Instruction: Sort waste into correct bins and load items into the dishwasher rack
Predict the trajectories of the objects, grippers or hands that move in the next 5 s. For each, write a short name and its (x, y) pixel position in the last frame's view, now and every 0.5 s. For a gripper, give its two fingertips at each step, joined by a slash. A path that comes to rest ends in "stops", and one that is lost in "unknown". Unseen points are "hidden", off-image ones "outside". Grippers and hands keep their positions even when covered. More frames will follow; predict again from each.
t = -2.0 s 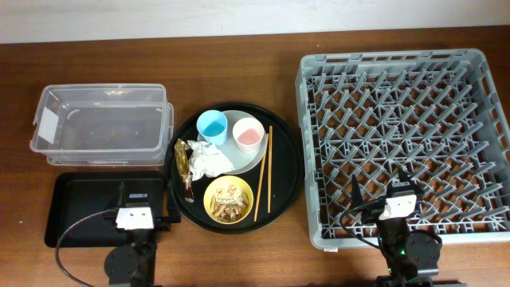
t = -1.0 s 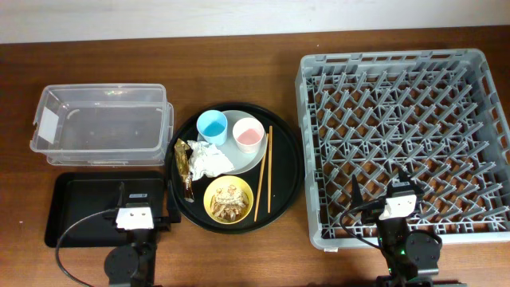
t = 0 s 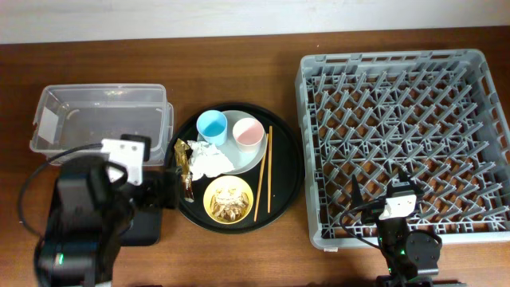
crumpled white napkin: (209, 159) (209, 159) hidden (130, 121) (129, 130) stops
gold foil wrapper: (184, 169) (184, 169) (184, 169) (184, 169) (184, 169) (184, 169) (184, 169) (184, 169) (157, 120) hidden (110, 131)
robot's left gripper: (134, 161)/(180, 168) (195, 163)/(222, 167) (202, 165)/(212, 166) (134, 118)/(134, 118) (103, 129)/(142, 113) (175, 198)/(192, 194) (178, 195)/(197, 190) (185, 194)/(185, 194) (173, 159)/(173, 159) (107, 135)/(128, 120) (246, 199)/(255, 201)

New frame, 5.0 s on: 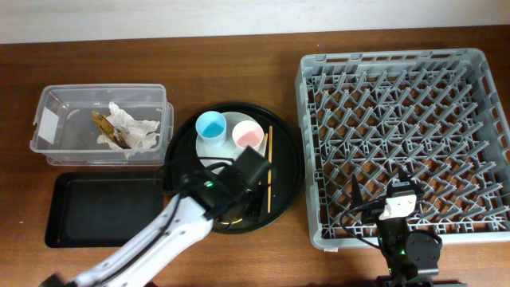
yellow bowl: (229, 199) (229, 199) (229, 199) (227, 199) (195, 183) (123, 186) (94, 188) (140, 187) (202, 187) (211, 191) (216, 193)
food scraps: hidden hidden hidden hidden (180, 180) (123, 204) (103, 216) (100, 215) stops
robot's left gripper: (246, 199)/(255, 201) (254, 198)/(265, 201) (251, 199)/(257, 200) (250, 200)/(256, 202) (250, 176)/(250, 176) (112, 173)/(112, 173) (77, 183)/(77, 183) (88, 181)/(88, 181) (216, 184)/(216, 184) (228, 189)/(245, 190) (162, 150)/(200, 139)

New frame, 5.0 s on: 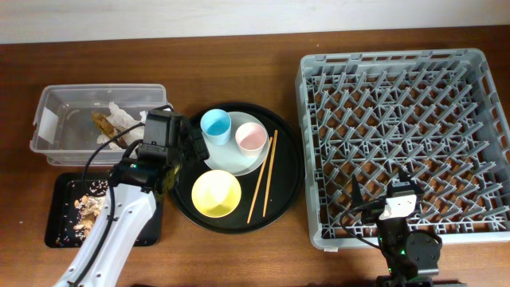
wooden chopstick: (270, 173) (270, 173) (270, 173) (270, 173) (272, 173) (276, 174) (278, 167) (305, 122) (315, 126) (325, 124) (320, 135)
robot's right gripper: (355, 176)/(398, 169) (344, 179)/(380, 170) (313, 175)/(323, 177) (264, 173)/(271, 174) (268, 178)/(273, 179) (292, 154)/(293, 153) (266, 186)/(272, 186) (311, 151)/(311, 151) (316, 141)/(317, 141) (327, 139)/(328, 139) (320, 143)/(332, 141)

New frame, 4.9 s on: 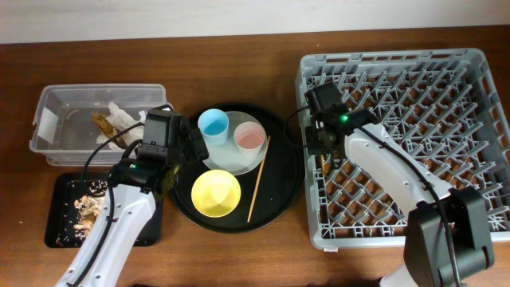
wooden chopstick: (259, 179) (259, 179) (259, 179) (262, 176) (280, 159) (326, 126) (320, 128) (320, 134) hidden hidden (320, 134)
robot's right gripper: (319, 140)/(330, 139) (267, 172)/(284, 175) (253, 181)/(265, 184) (256, 185)/(260, 186) (277, 169)/(277, 169) (327, 134)/(327, 134) (319, 133)/(320, 133) (315, 145)/(324, 144) (258, 188)/(269, 176) (237, 136)/(248, 128) (237, 148)/(245, 142)

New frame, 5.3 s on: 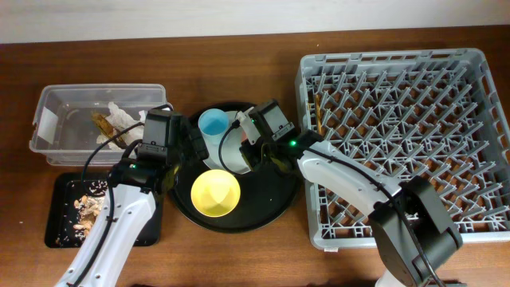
pink cup: (254, 139) hidden (307, 100) (308, 104) (316, 103) (326, 109) (329, 118) stops
robot's left gripper: (161, 150)/(199, 138) (161, 150)/(199, 138) (161, 150)/(199, 138) (161, 150)/(199, 138) (161, 150)/(199, 138) (161, 150)/(199, 138) (161, 150)/(199, 138) (161, 150)/(199, 138) (161, 150)/(199, 138) (109, 156)/(147, 136) (75, 170)/(110, 143)
robot's right gripper: (242, 149)/(247, 146) (273, 119)/(273, 118) (319, 101)/(319, 101) (328, 109)/(328, 109) (320, 108)/(321, 107) (347, 115)/(360, 117) (261, 144)/(273, 130) (225, 143)/(236, 121) (223, 149)/(237, 117) stops

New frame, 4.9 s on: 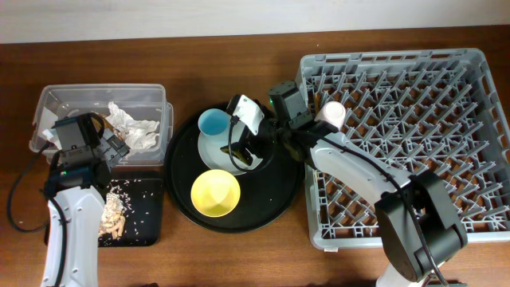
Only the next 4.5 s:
blue cup: (214, 127) hidden (214, 127) hidden hidden hidden (312, 146) (321, 142) (328, 150) (330, 152)
robot's right gripper: (222, 149)/(236, 117) (166, 155)/(193, 121) (202, 137)/(217, 124) (203, 139)/(215, 128) (218, 144)/(218, 144) (330, 145)/(330, 145) (319, 148)/(319, 148) (331, 152)/(331, 152) (344, 156)/(346, 157) (328, 162)/(340, 153)

